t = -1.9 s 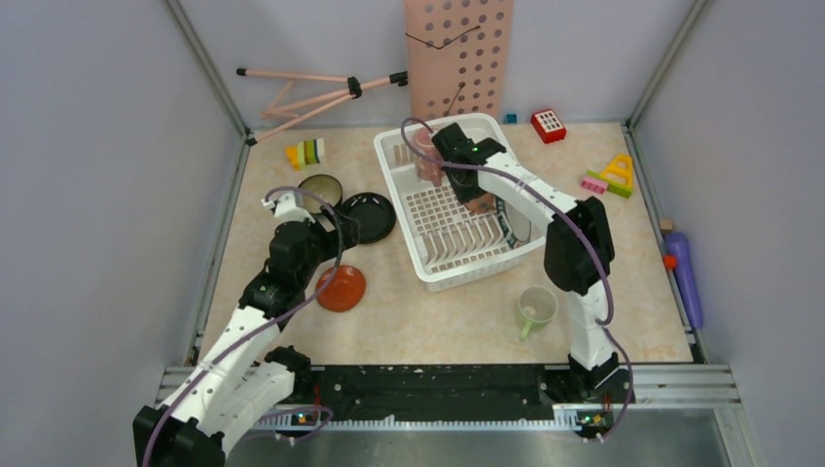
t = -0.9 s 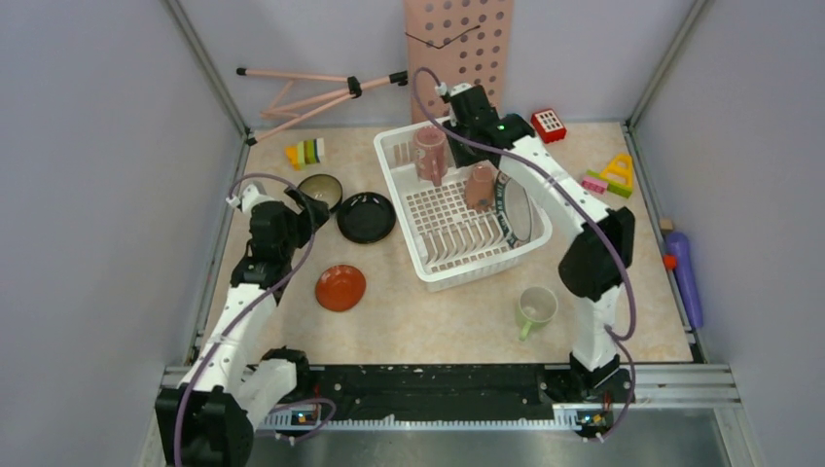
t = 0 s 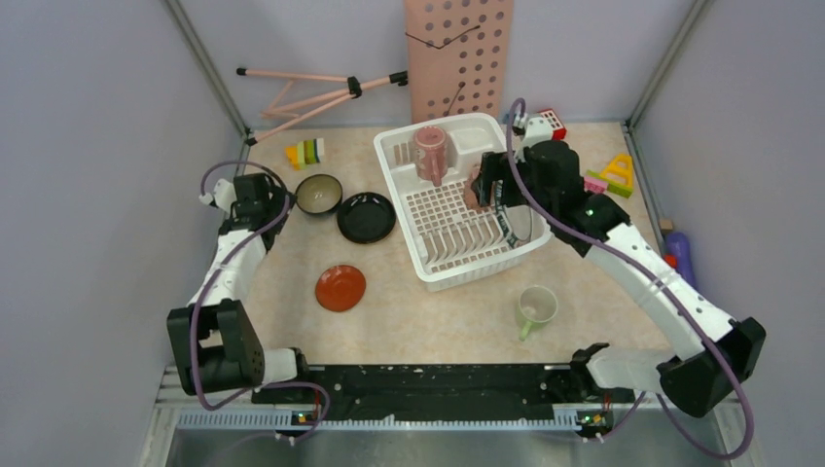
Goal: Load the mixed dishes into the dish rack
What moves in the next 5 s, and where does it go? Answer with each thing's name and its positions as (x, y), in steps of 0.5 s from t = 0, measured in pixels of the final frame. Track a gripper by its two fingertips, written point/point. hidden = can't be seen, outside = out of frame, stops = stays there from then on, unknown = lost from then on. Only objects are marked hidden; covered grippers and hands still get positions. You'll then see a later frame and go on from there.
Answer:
blue bowl with beige interior: (318, 195) (319, 195) (318, 199) (312, 185) (361, 179) (403, 179) (417, 182) (424, 185) (428, 188) (431, 194) (464, 217)
robot's left gripper: (272, 232)/(288, 201) (294, 218)/(308, 194) (307, 219)/(307, 218) (297, 210)/(298, 209) (342, 194)/(342, 193) (388, 193)/(389, 193) (409, 195)/(409, 195) (415, 200)/(416, 199) (416, 200)/(416, 199) (415, 206)/(420, 200) (407, 207)/(421, 195)
robot's right gripper: (474, 184)/(511, 178) (480, 189)/(517, 183) (479, 191)/(516, 186) (478, 192)/(514, 186) (466, 198)/(499, 186) (467, 208)/(495, 185) (439, 200)/(457, 183) (434, 199)/(452, 185) (436, 196)/(452, 187) (437, 202)/(456, 194) (459, 208)/(485, 203)

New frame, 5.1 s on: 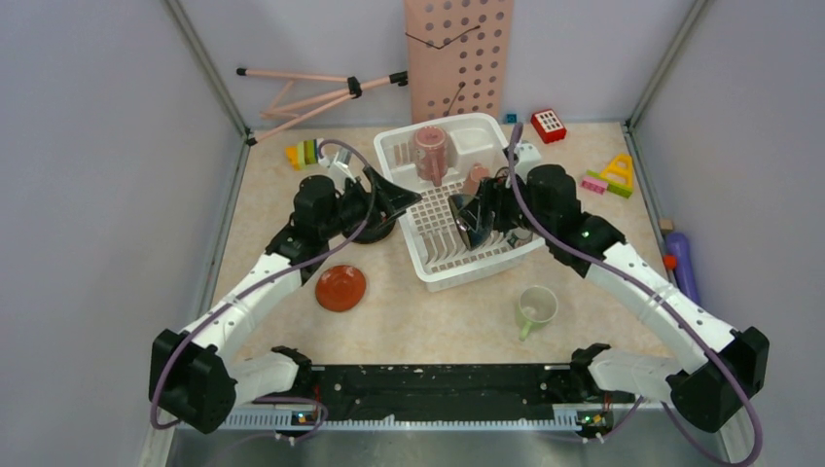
blue bowl with beige interior: (469, 221) (460, 218) (445, 214) (428, 211) (426, 209) (431, 209) (433, 209) (422, 200) stops
robot's left gripper: (405, 208)/(420, 195) (370, 205)/(394, 195) (345, 211)/(374, 201) (332, 211)/(360, 199) (329, 212)/(357, 200) (329, 213)/(357, 200) (331, 226)/(355, 211) (328, 234)/(348, 218) (334, 226)/(351, 214) (342, 222)/(342, 222) (330, 228)/(330, 228)
robot's right gripper: (462, 210)/(488, 204) (460, 211)/(488, 199) (431, 209)/(455, 190) (420, 213)/(436, 190) (419, 211)/(438, 185) (413, 207)/(433, 185) (448, 209)/(455, 205) (433, 209)/(437, 207) (431, 199)/(437, 196) (435, 191)/(447, 185) (420, 215)/(436, 208)

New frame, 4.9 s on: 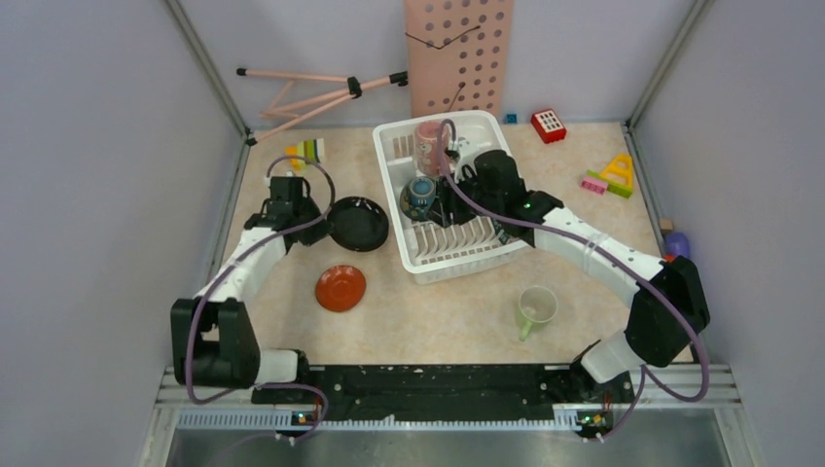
black plate: (357, 223) (351, 209) (351, 208) (351, 209) (352, 206) (359, 209) (367, 212) (394, 209) (440, 201) (486, 193) (503, 200)
robot's left gripper: (331, 230)/(331, 230) (322, 224)/(322, 224) (321, 223)/(321, 223) (323, 224)/(323, 224) (325, 224)/(325, 224) (330, 225)/(330, 225) (344, 236)/(352, 228) (345, 240)/(354, 231) (344, 234)/(359, 222) (336, 247)/(356, 233) (334, 248)/(354, 235)
robot's right gripper: (426, 214)/(440, 207) (402, 207)/(422, 203) (373, 198)/(390, 196) (374, 204)/(380, 204) (369, 207)/(375, 208) (376, 210)/(377, 210) (387, 214)/(388, 214) (393, 213)/(394, 213) (428, 189)/(429, 189) (504, 164)/(505, 164) (512, 184)/(513, 183)

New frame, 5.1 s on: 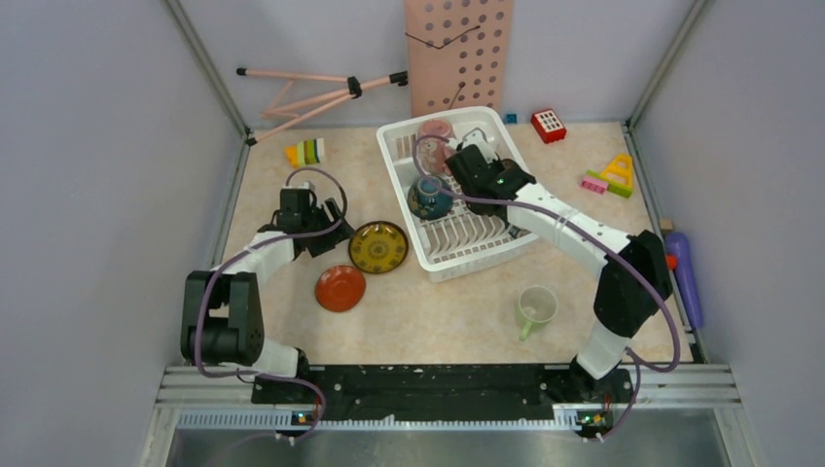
yellow patterned plate: (378, 246) (378, 246) (378, 246) (384, 244) (373, 237) (362, 221) (370, 214) (395, 204) (433, 192) (475, 190) (474, 194)
robot's left gripper: (335, 246)/(355, 234) (338, 249)/(358, 238) (341, 251)/(358, 242) (359, 246)/(359, 245) (348, 237)/(348, 237) (320, 227)/(320, 227) (338, 219)/(338, 219) (345, 218)/(346, 218) (345, 225)/(366, 225) (325, 237)/(351, 224) (311, 244)/(338, 226)
robot's right gripper: (512, 187)/(513, 186) (509, 199)/(510, 198) (494, 202)/(516, 190) (480, 181)/(506, 172) (460, 186)/(485, 178) (430, 193)/(451, 185) (402, 202)/(417, 193) (401, 202)/(402, 202) (457, 187)/(458, 187) (502, 185)/(503, 184) (488, 188)/(489, 187)

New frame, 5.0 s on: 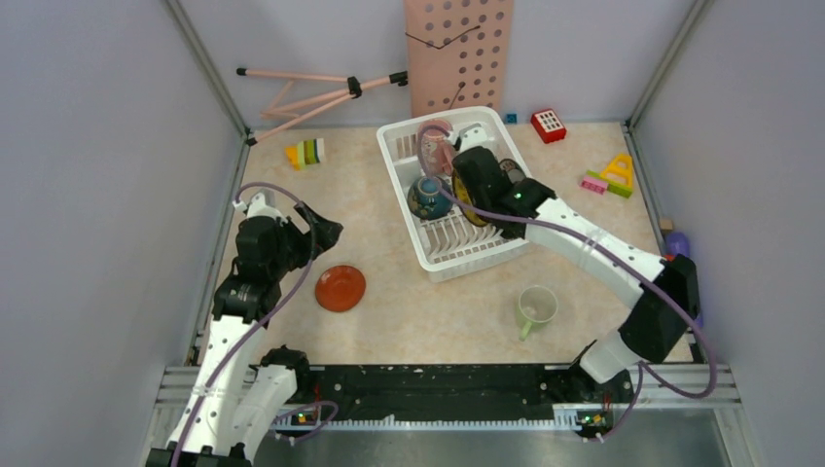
yellow patterned plate: (473, 194) (490, 202) (495, 208) stops
small red plate: (340, 288) (340, 288) (340, 288) (340, 288) (340, 288) (340, 288) (340, 288) (341, 287) (343, 282) (336, 266) (330, 238)
robot's left gripper: (312, 244)/(339, 226) (307, 250)/(334, 230) (308, 253)/(335, 233) (308, 254)/(335, 234) (309, 256)/(335, 235) (294, 282)/(323, 257) (299, 302)/(325, 278) (314, 320)/(335, 299) (335, 294)/(336, 293) (317, 278)/(317, 278) (305, 247)/(305, 247)
robot's right gripper: (489, 187)/(490, 186) (504, 190)/(505, 190) (512, 197)/(513, 197) (501, 206)/(514, 200) (496, 205)/(516, 196) (485, 196)/(524, 183) (470, 201)/(507, 189) (463, 203)/(498, 190) (462, 202)/(498, 189) (454, 209)/(487, 195) (445, 210)/(476, 197)

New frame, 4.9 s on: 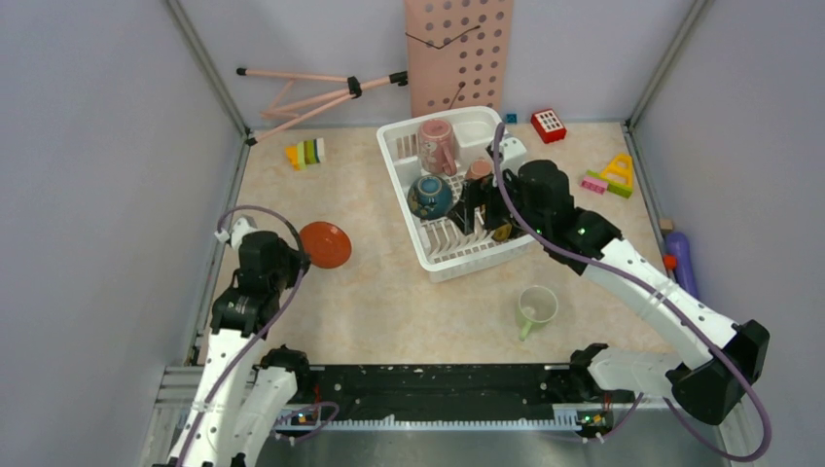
small red plate: (324, 245) (357, 208) (375, 208) (394, 208) (459, 192) hidden hidden hidden (485, 217) stops
robot's left gripper: (306, 255)/(306, 255) (333, 217)/(333, 217) (355, 214)/(355, 214) (361, 215)/(366, 213) (353, 221)/(371, 217) (355, 224)/(372, 219) (357, 226)/(374, 221) (359, 227)/(375, 223) (360, 229)/(377, 223) stops
robot's right gripper: (449, 211)/(480, 198) (430, 215)/(451, 205) (413, 211)/(425, 205) (406, 212)/(407, 212) (473, 192)/(474, 192) (503, 209)/(503, 209) (500, 214)/(501, 213) (488, 219)/(507, 211) (482, 216)/(505, 208) (504, 270)/(534, 264) (511, 316)/(533, 313)

